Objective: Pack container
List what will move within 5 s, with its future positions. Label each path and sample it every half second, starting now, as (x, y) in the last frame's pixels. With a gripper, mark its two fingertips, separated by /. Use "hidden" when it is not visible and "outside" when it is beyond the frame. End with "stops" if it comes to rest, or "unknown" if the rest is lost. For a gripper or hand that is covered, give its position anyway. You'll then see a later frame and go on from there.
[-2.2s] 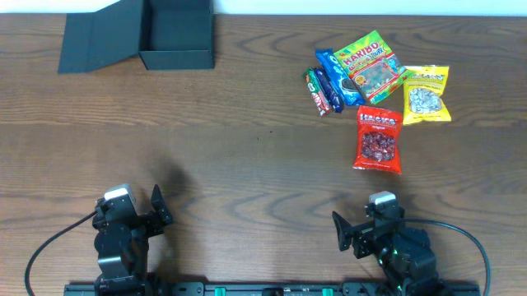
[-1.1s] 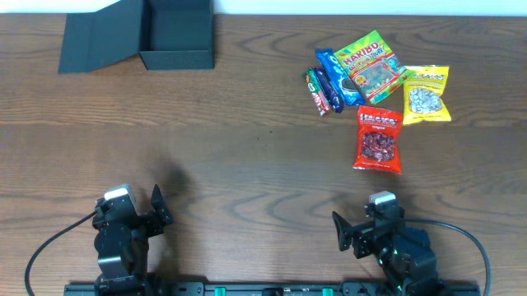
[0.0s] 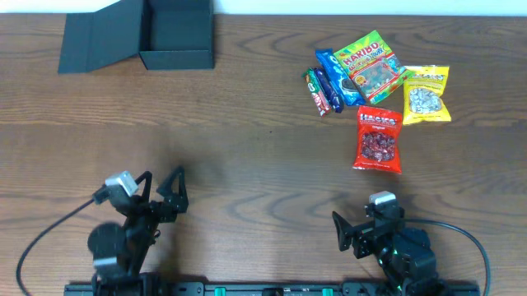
dark box with hinged lid: (142, 35) (142, 35) (142, 35) (142, 40) (146, 65) (155, 84) (155, 84) (155, 84) (159, 87) (193, 90) (235, 87)
left gripper: (149, 172)/(181, 167) (143, 89)/(170, 87) (161, 56)/(186, 55) (179, 45)/(204, 45) (180, 69)/(207, 72) (192, 72)/(219, 72) (211, 62)/(237, 62) (224, 69)/(248, 70) (228, 86)/(244, 89) (252, 113)/(262, 113) (277, 141)/(289, 133)

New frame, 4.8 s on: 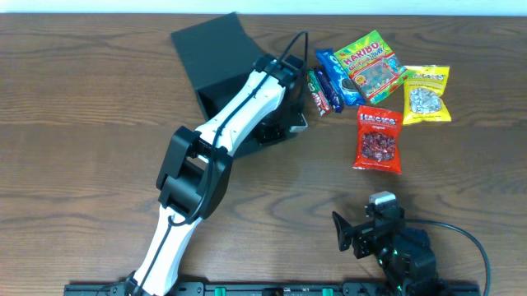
dark box with hinged lid: (235, 87) (236, 87) (236, 87) (236, 87) (236, 87) (249, 91) (256, 100) stops
left gripper: (278, 132)/(287, 127) (274, 156)/(292, 142) (239, 81)/(266, 89) (205, 90)/(229, 88) (203, 129)/(217, 126) (211, 129)/(221, 128) (212, 132)/(226, 133) (209, 108)/(237, 109) (203, 111)/(236, 111) (203, 113)/(237, 113) (209, 88)/(242, 88)
right gripper: (333, 212)/(366, 206) (333, 212)/(366, 206) (333, 212)/(366, 206) (333, 212)/(366, 206) (333, 212)/(366, 206) (333, 212)/(366, 206) (333, 212)/(366, 206) (333, 212)/(366, 206) (331, 208)/(362, 200) (324, 196)/(348, 183) (380, 120)/(417, 120)

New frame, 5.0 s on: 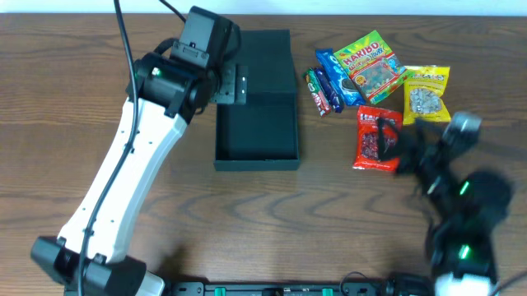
green Haribo bag: (373, 67) (373, 67) (373, 67) (373, 68) (375, 68) (381, 59) (372, 35) (362, 45) (357, 49) (354, 47) (358, 39)
left gripper: (209, 88)/(242, 88) (201, 76)/(233, 76) (202, 76)/(235, 76) (202, 76)/(235, 76) (202, 76)/(235, 76) (202, 76)/(235, 76) (197, 72)/(230, 72) (178, 66)/(211, 63) (170, 63)/(203, 59) (170, 62)/(203, 58) (166, 58)/(199, 54)
right gripper: (380, 120)/(417, 120) (403, 33)/(431, 31) (366, 56)/(399, 54) (371, 68)/(400, 66) (375, 68)/(394, 66) (380, 56)/(397, 54) (381, 23)/(400, 23) (375, 41)/(399, 50) (381, 50)/(403, 64) (378, 54)/(390, 64) (384, 42)/(391, 49)

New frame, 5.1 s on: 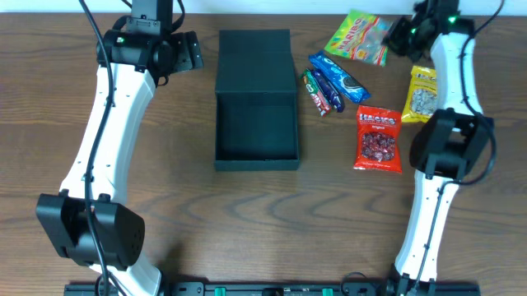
green Haribo bag: (359, 38) (327, 11) (275, 78) (269, 98) (266, 114) (263, 130) stops
left gripper: (165, 58)/(198, 53) (150, 54)/(183, 48) (136, 54)/(169, 46) (134, 54)/(167, 47) stops
right gripper: (385, 39)/(392, 45) (356, 7)/(363, 14) (293, 66)/(301, 71) (281, 79)/(293, 84) (272, 89)/(290, 94) (263, 98)/(287, 105) (291, 87)/(314, 87) (321, 73)/(344, 68) (336, 73)/(357, 64) (338, 83)/(357, 72) (341, 84)/(355, 76)

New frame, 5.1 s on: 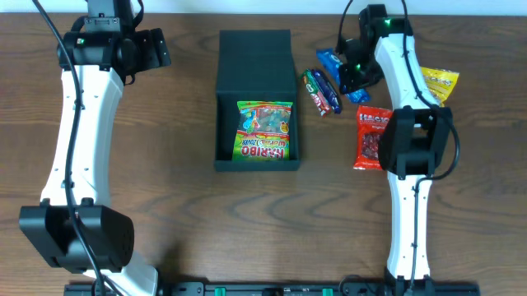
blue Oreo pack: (343, 76) (306, 71) (237, 103) (236, 122) (233, 118) (233, 132) (232, 132) stops
left gripper: (133, 55)/(166, 49) (119, 50)/(152, 43) (99, 44)/(132, 35) (100, 44)/(133, 35) (100, 45)/(133, 36) (100, 46)/(133, 37) (100, 47)/(133, 38) (101, 47)/(134, 38) (102, 47)/(135, 38) stops
right gripper: (342, 84)/(355, 77) (302, 79)/(317, 74) (231, 105)/(249, 102) (228, 117)/(245, 113) (226, 114)/(244, 111) (229, 115)/(253, 117) (236, 131)/(249, 132) (247, 116)/(258, 118) (273, 85)/(284, 88) (326, 90)/(340, 96) (380, 96)/(395, 103)

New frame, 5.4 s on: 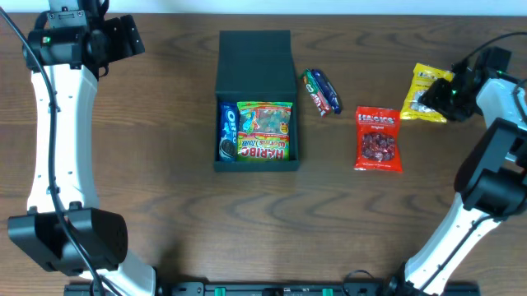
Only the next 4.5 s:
yellow Hacks bag: (429, 94) (439, 68) (322, 69) (284, 92) (273, 118) (270, 131) stops
right gripper: (422, 100)/(440, 109) (435, 76)/(447, 83) (322, 77)/(332, 80) (285, 98)/(294, 100) (274, 122)/(283, 124) (265, 129)/(283, 131) (264, 129)/(287, 131) (288, 127)/(304, 129) (341, 95)/(363, 98) (398, 127)/(424, 136)

